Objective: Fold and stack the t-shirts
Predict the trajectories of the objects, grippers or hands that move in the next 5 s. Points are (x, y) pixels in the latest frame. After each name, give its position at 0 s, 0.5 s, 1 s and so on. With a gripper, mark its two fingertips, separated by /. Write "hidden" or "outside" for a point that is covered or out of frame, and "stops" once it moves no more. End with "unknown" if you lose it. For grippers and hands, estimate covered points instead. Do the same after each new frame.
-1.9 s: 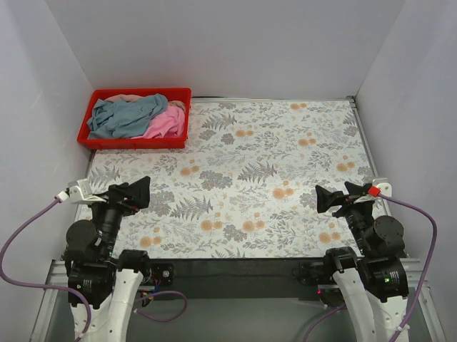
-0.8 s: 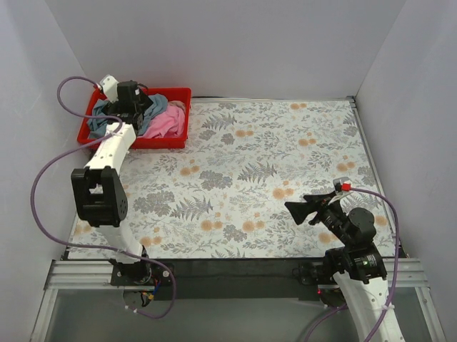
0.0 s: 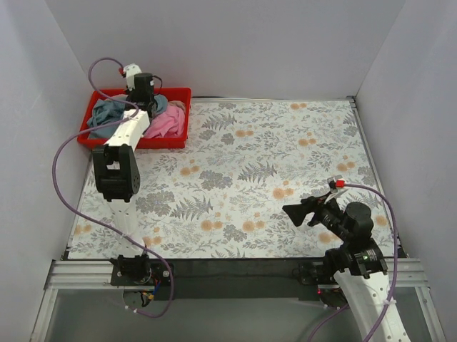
blue-grey t-shirt: (126, 116) (274, 105) (263, 154) (251, 204) (243, 235) (237, 215) (217, 192) (216, 191) (216, 191) (216, 191) (222, 184)
robot's left gripper: (141, 101)/(143, 100) (237, 65)/(240, 65) (200, 141)/(218, 143) (193, 191)/(210, 187) (194, 224)/(211, 218) (206, 183)/(207, 183) (201, 162)/(217, 161) (197, 198)/(216, 196) (205, 198)/(224, 197) (213, 188)/(229, 188) (212, 147)/(214, 147)
robot's right gripper: (283, 205)/(300, 200) (305, 186)/(328, 177) (305, 195)/(329, 184) (292, 196)/(311, 188) (287, 211)/(305, 210) (286, 209)/(304, 209) (282, 209)/(298, 209) (267, 219)/(280, 217) (257, 224)/(269, 220) (254, 224)/(265, 221) (275, 183)/(275, 183)

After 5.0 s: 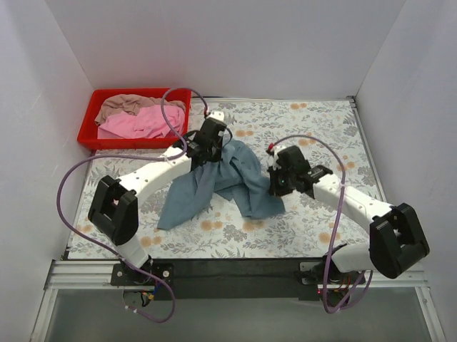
blue-grey t-shirt: (221, 184) (232, 189) (241, 191) (246, 189) (250, 187) (253, 186) (253, 186) (253, 186) (250, 188) (247, 190) (246, 191)
robot's left gripper: (213, 153)/(216, 153) (194, 99)/(197, 99) (146, 183)/(162, 175) (170, 192)/(188, 183) (181, 209)/(196, 202) (179, 186)/(192, 178) (149, 176)/(167, 168) (143, 179)/(161, 171) stops
robot's right gripper: (272, 191)/(272, 191) (319, 113)/(319, 113) (298, 194)/(312, 186) (280, 198)/(292, 194) (276, 197)/(289, 197) (296, 179)/(309, 184) (244, 179)/(252, 176) (210, 182)/(217, 180) (205, 187)/(205, 187) (186, 232)/(186, 232) (210, 229)/(219, 219)

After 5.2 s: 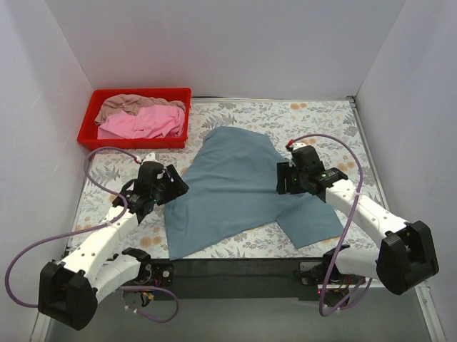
blue-grey t-shirt: (246, 192) (249, 189) (259, 184) (270, 174) stops
robot's left gripper: (174, 194)/(188, 187) (185, 213)/(198, 205) (192, 193)/(204, 185) (205, 163)/(219, 157) (177, 192)/(195, 185) (176, 202)/(191, 196) (178, 201)/(192, 195) (179, 196)/(193, 190) (185, 196)/(191, 194) stops
robot's right gripper: (277, 189)/(292, 187) (276, 195)/(291, 194) (291, 193)/(305, 198) (303, 185)/(316, 192) (285, 198)/(302, 198) (284, 213)/(302, 213) (284, 213)/(302, 213) (284, 213)/(302, 213) (286, 213)/(305, 213) (304, 207)/(325, 211) (338, 212)/(353, 221)

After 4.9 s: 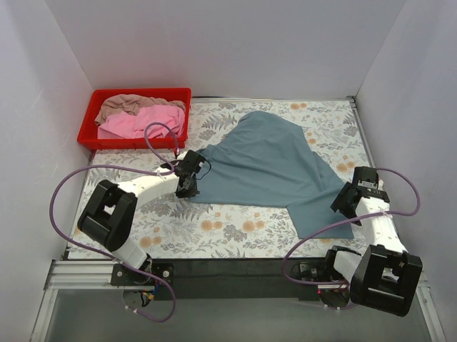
blue-grey t-shirt: (272, 173) (272, 173) (280, 165) (301, 146) (311, 133) (285, 166) (268, 197) (271, 199) (271, 199) (270, 202) (270, 203)
robot's left gripper: (187, 195)/(190, 195) (188, 195)/(190, 195) (188, 196)/(190, 195) (202, 99)/(204, 99) (126, 79)/(129, 78) (141, 65)/(144, 64) (188, 125)/(191, 125) (198, 134)/(200, 134) (197, 130)/(199, 130) (193, 137)/(195, 137) (192, 149)/(194, 148)
robot's right gripper: (337, 211)/(352, 220) (334, 213)/(349, 223) (337, 211)/(337, 211) (393, 105)/(393, 105) outside outside (352, 123)/(352, 123) (349, 137)/(349, 137) (350, 150)/(350, 150) (340, 179)/(340, 179) (337, 196)/(337, 196)

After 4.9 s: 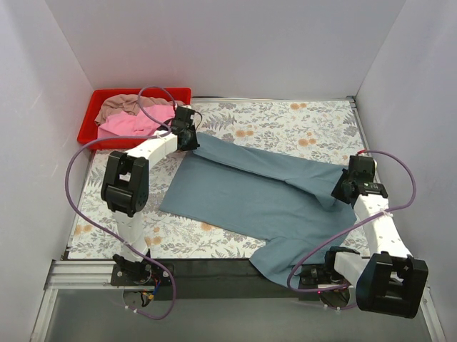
robot's left gripper: (192, 147)/(194, 147) (192, 152)/(194, 152) (198, 112)/(200, 112) (198, 121)/(200, 120) (191, 139)/(193, 139) (188, 155)/(190, 155) (184, 153)/(192, 151) (195, 133)/(204, 130) (198, 142)/(205, 141) stops
robot's right gripper: (338, 195)/(338, 195) (337, 196)/(337, 196) (350, 151)/(350, 151) (350, 151)/(350, 151) (344, 172)/(344, 172) (335, 195)/(336, 195) (344, 175)/(355, 183) (351, 168)/(358, 175) (349, 166)/(355, 173) (347, 171)/(349, 173) (353, 170)/(353, 170)

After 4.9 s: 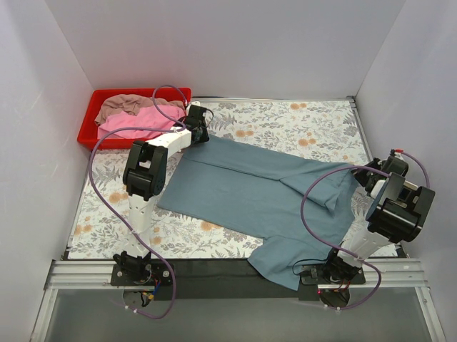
robot's left gripper: (197, 140)/(203, 139) (197, 140)/(203, 139) (197, 140)/(203, 139) (197, 139)/(202, 138) (197, 139)/(202, 138) (198, 140)/(207, 138) (200, 138)/(214, 136) (174, 171)/(188, 168) (174, 167)/(188, 165) (174, 169)/(188, 167) (175, 171)/(189, 169)
robot's right gripper: (354, 171)/(354, 171) (349, 165)/(352, 167) (346, 166)/(349, 169) (348, 170)/(348, 170) (351, 175)/(351, 175) (345, 170)/(353, 178) (309, 180)/(321, 183) (310, 201)/(321, 205) (317, 202)/(317, 202) (321, 171)/(321, 171) (321, 156)/(321, 156)

